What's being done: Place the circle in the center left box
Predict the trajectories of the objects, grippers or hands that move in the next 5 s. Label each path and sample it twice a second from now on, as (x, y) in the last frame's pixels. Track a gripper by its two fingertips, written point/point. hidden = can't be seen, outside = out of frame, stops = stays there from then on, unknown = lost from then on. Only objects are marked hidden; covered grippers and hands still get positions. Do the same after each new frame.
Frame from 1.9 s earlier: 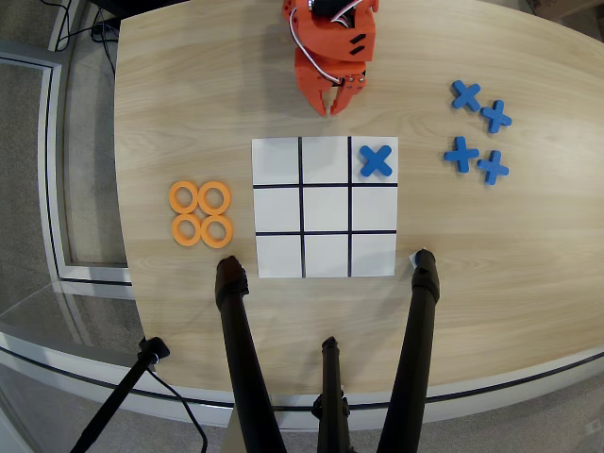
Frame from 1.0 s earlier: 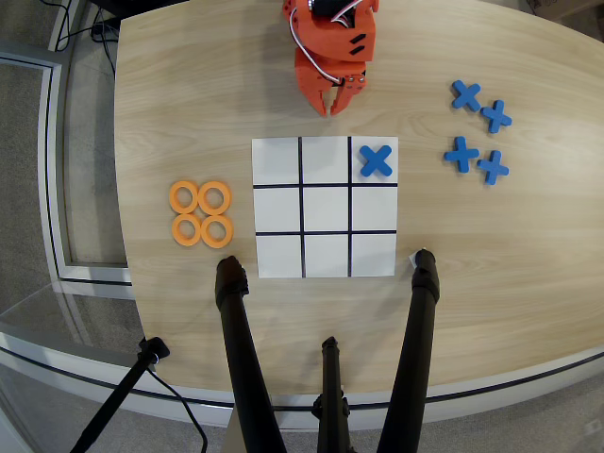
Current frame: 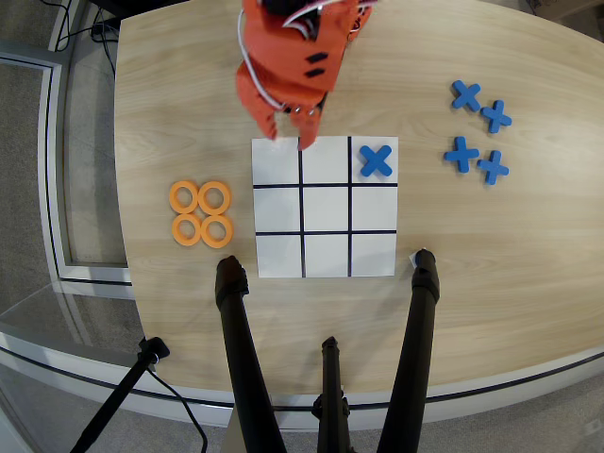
orange ring: (214, 197) (214, 197) (214, 197) hidden hidden hidden hidden (270, 182) (348, 184) (378, 207) (377, 209)
gripper: (278, 142)/(294, 148) (229, 186)/(242, 195) (220, 194)/(232, 202) (223, 199)/(233, 207) (224, 194)/(234, 202) (226, 190)/(233, 196) (231, 186)/(233, 188) (268, 191)/(271, 193) (365, 184)/(368, 184) (393, 209)/(396, 210) (389, 210)/(392, 211)

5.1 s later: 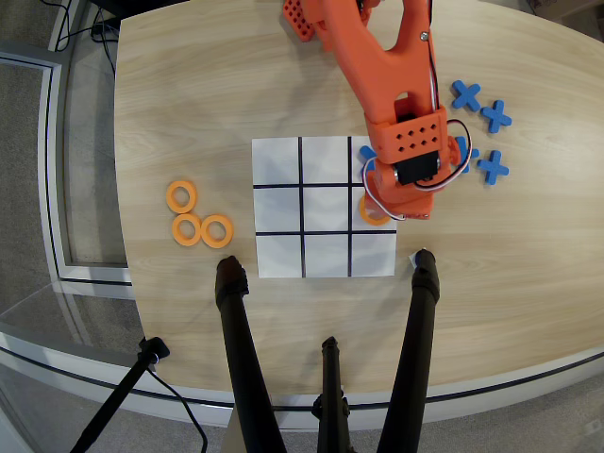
gripper: (388, 208)/(391, 209) (384, 208)/(393, 209) (380, 210)/(397, 213) (346, 121)/(362, 123) (334, 103)/(334, 103) (274, 87)/(274, 87) (245, 14)/(245, 14) stops

